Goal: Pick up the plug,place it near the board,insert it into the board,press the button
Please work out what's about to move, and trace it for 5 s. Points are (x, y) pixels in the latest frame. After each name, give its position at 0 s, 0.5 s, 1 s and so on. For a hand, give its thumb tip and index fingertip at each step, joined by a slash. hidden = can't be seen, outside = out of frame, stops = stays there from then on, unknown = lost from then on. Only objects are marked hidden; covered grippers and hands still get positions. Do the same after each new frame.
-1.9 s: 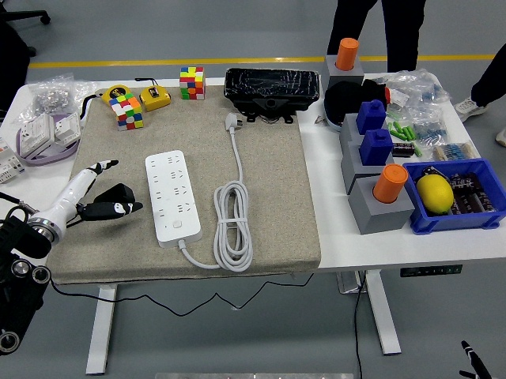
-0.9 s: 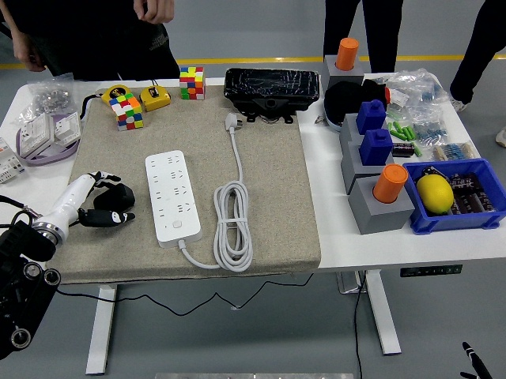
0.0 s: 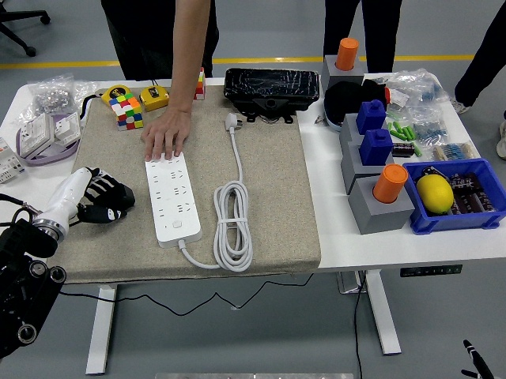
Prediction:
black power adapter plug: (115, 200) (115, 200) (114, 195) (116, 187) (133, 172) (151, 173) (160, 184) (151, 188) (146, 187) stops
left robot hand: (126, 213)/(123, 190) (126, 213)/(124, 191) (126, 208)/(124, 187) (128, 200)/(126, 179) (146, 187)/(142, 163) (162, 189)/(161, 163) (170, 199)/(170, 174) (160, 202)/(160, 178) (156, 200)/(155, 177) (154, 200)/(153, 177) (152, 203)/(152, 180)

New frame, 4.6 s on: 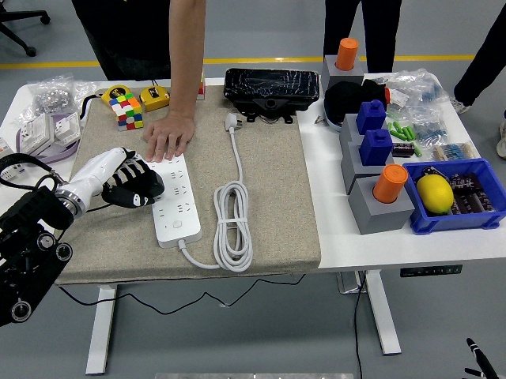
black power adapter plug: (145, 187) (143, 191) (142, 194) (140, 194) (139, 193) (138, 194) (137, 195) (138, 193) (142, 193) stops
left robot hand: (153, 201)/(153, 177) (152, 203)/(151, 180) (151, 206)/(150, 183) (150, 206)/(148, 183) (149, 205)/(147, 183) (148, 205)/(147, 184) (147, 206)/(147, 185) (149, 204)/(148, 184) (152, 204)/(151, 183) stops

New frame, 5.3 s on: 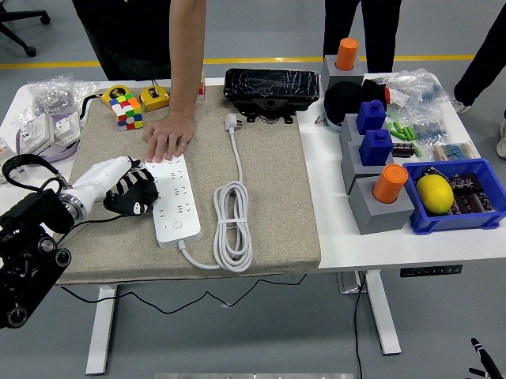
left robot hand: (151, 208)/(150, 187) (151, 208)/(150, 187) (149, 206)/(148, 185) (148, 206)/(150, 182) (151, 208)/(154, 182) (150, 212)/(155, 180) (154, 201)/(154, 168) (164, 166)/(149, 148) (126, 120)/(104, 106) (151, 167)/(119, 150) (159, 195)/(126, 181)

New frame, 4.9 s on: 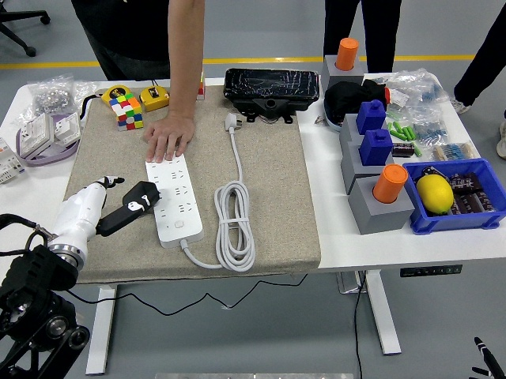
black power adapter plug: (141, 198) (141, 198) (141, 198) (141, 198) (141, 198) (142, 197) (141, 197) (141, 197) (142, 196) (147, 193) (149, 193)
left robot hand: (157, 195)/(123, 180) (167, 195)/(135, 183) (167, 193)/(137, 182) (165, 201)/(136, 192) (171, 200)/(142, 190) (174, 195)/(146, 186) (173, 193)/(145, 185) (165, 197)/(135, 187) (173, 199)/(145, 188) (183, 197)/(154, 183) (192, 196)/(162, 179)

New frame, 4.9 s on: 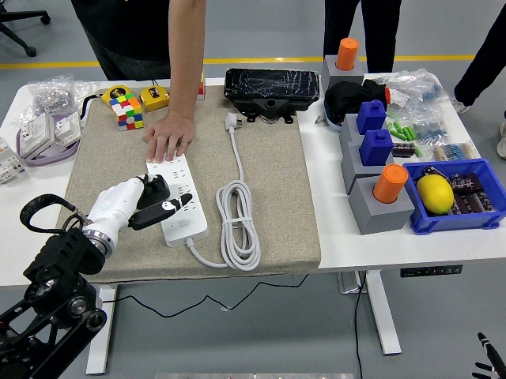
left robot hand: (191, 196)/(161, 178) (196, 197)/(167, 179) (198, 187)/(169, 164) (196, 193)/(171, 154) (171, 236)/(181, 204) (172, 246)/(183, 214) (174, 249)/(185, 220) (177, 245)/(189, 217) (181, 240)/(193, 215) (195, 238)/(205, 216) (181, 237)/(192, 215)

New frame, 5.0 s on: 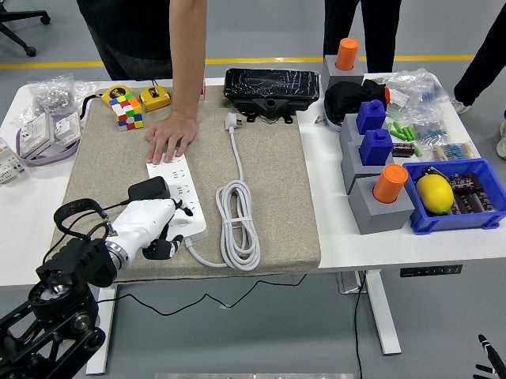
left robot hand: (181, 237)/(192, 215) (179, 245)/(191, 212) (175, 248)/(186, 215) (172, 249)/(184, 220) (174, 251)/(185, 225) (175, 245)/(186, 217) (177, 228)/(187, 204) (181, 236)/(189, 202) (186, 245)/(187, 207) (177, 234)/(187, 211) (175, 244)/(185, 216)

